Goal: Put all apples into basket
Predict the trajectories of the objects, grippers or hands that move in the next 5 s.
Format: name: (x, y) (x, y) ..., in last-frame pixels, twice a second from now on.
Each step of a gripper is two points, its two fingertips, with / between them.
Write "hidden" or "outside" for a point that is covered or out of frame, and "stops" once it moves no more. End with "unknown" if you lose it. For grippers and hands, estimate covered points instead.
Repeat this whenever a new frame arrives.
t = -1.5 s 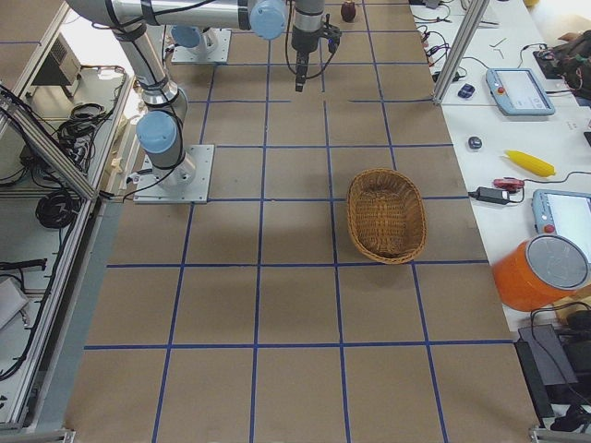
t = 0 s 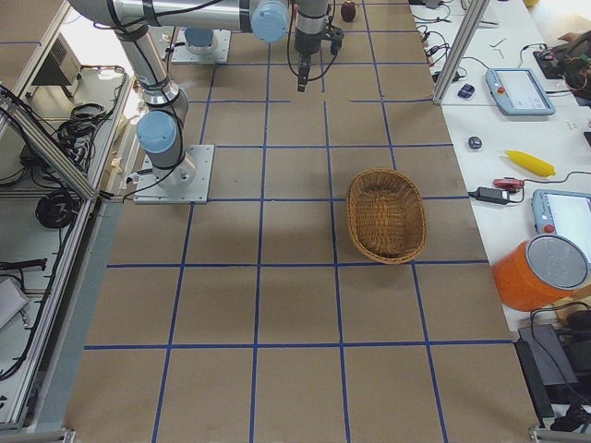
red apple: hidden hidden hidden hidden hidden hidden hidden hidden (301, 10) (307, 7) (312, 5)
robot's left gripper: (305, 32)/(302, 43) (309, 35)/(309, 44) (316, 59)/(321, 67) (321, 87)/(329, 94) (322, 70)/(328, 80) (323, 29)/(324, 42) (318, 3)/(314, 16) outside/(307, 5) (306, 5)/(301, 15) (304, 10)/(300, 18) (314, 3)/(313, 12)
robot's right gripper: (303, 73)/(301, 91) (306, 78)/(304, 96) (311, 80)/(308, 98) (319, 86)/(317, 104) (320, 88)/(318, 106) (323, 82)/(323, 100) (319, 71)/(325, 88) (317, 72)/(326, 88) (323, 77)/(334, 91) (325, 82)/(336, 96) (323, 84)/(334, 99)

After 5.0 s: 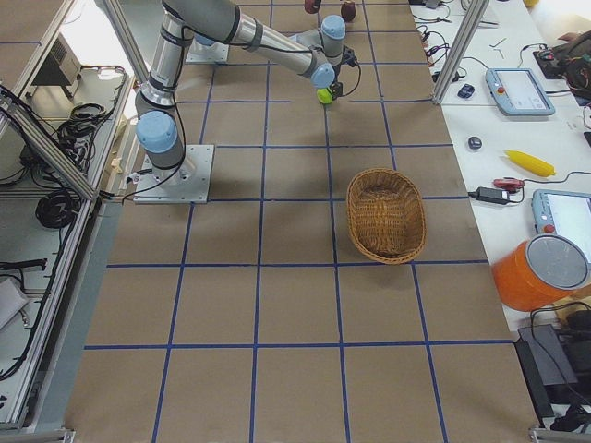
green apple: (326, 94) (335, 107) (344, 121) (358, 151) (376, 196) (386, 231) (385, 236) stops
red apple: (312, 5) hidden hidden hidden (324, 95) stops
robot's left gripper: (314, 3)/(313, 12) (324, 9)/(327, 17) (329, 48)/(336, 56) (322, 84)/(330, 93) (324, 75)/(332, 86) (334, 27)/(338, 38) outside/(341, 7) outside/(353, 4) (352, 3)/(349, 13) (348, 9)/(346, 17) (343, 8)/(343, 15)
robot's right gripper: (323, 84)/(334, 99) (326, 84)/(335, 97) (339, 97)/(347, 113) (363, 145)/(369, 164) (380, 195)/(387, 215) (386, 221)/(393, 241) (385, 226)/(392, 247) (385, 224)/(393, 247) (376, 182)/(383, 205) (361, 111)/(370, 131) (342, 74)/(343, 92)

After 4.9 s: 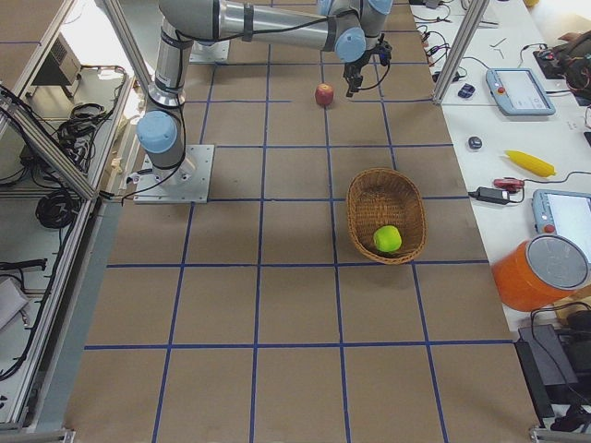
red apple: (324, 95) (324, 95) (324, 95) (325, 95) (326, 94) (343, 114) (362, 152) (379, 192) (378, 201) (376, 210) (376, 214)
robot's left gripper: (345, 7)/(344, 14) (332, 19)/(333, 25) (322, 35)/(325, 42) (323, 50)/(327, 59) (323, 57)/(328, 66) (325, 76)/(331, 85) (321, 85)/(328, 96) (321, 69)/(328, 81) (319, 29)/(323, 40) (323, 1)/(323, 12) outside/(319, 4)
robot's right gripper: (346, 80)/(350, 98) (334, 70)/(331, 86) (327, 79)/(322, 94) (325, 86)/(321, 100) (327, 87)/(324, 99) (342, 97)/(339, 111) (366, 145)/(367, 161) (381, 189)/(386, 206) (379, 203)/(384, 220) (376, 201)/(382, 221) (371, 175)/(378, 196)

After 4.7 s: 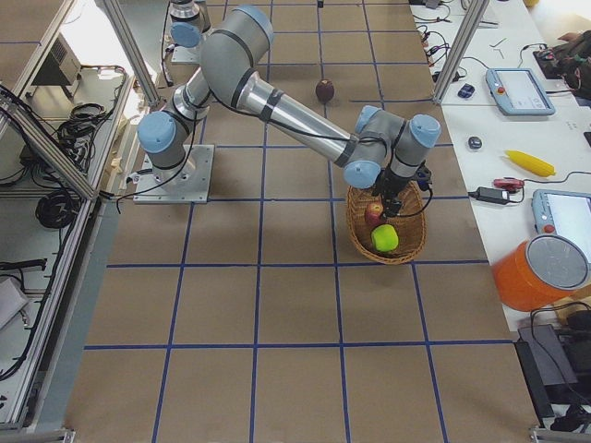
dark purple apple: (325, 90) (325, 90) (325, 90) (325, 90) (325, 90) (325, 90) (331, 98) (345, 115) (358, 133) (369, 153) (375, 177)
robot's right gripper: (375, 196)/(381, 218) (368, 145)/(373, 166) (350, 91)/(354, 110) (334, 73)/(333, 89) (326, 73)/(322, 87) (331, 77)/(327, 91) (328, 83)/(324, 96) (330, 84)/(326, 95) (356, 101)/(352, 115) (376, 153)/(377, 169) (381, 175)/(383, 191)

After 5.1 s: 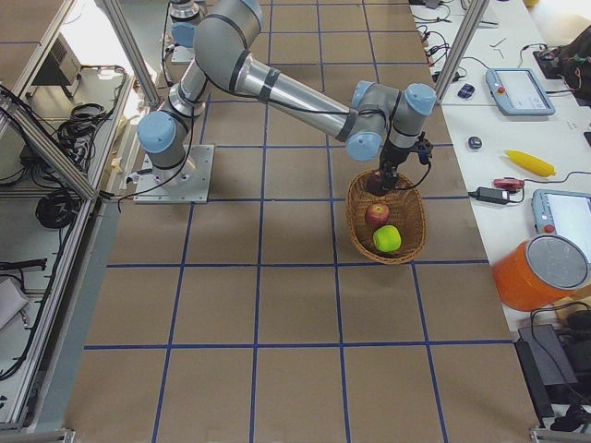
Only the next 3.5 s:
dark purple apple: (377, 184) (375, 184) (384, 189) (394, 196) (401, 199) stops
robot's right gripper: (380, 176)/(382, 192) (378, 173)/(380, 192) (365, 137)/(366, 159) (329, 82)/(329, 101) (315, 70)/(315, 89) (303, 75)/(302, 94) (299, 73)/(298, 92) (298, 71)/(297, 90)

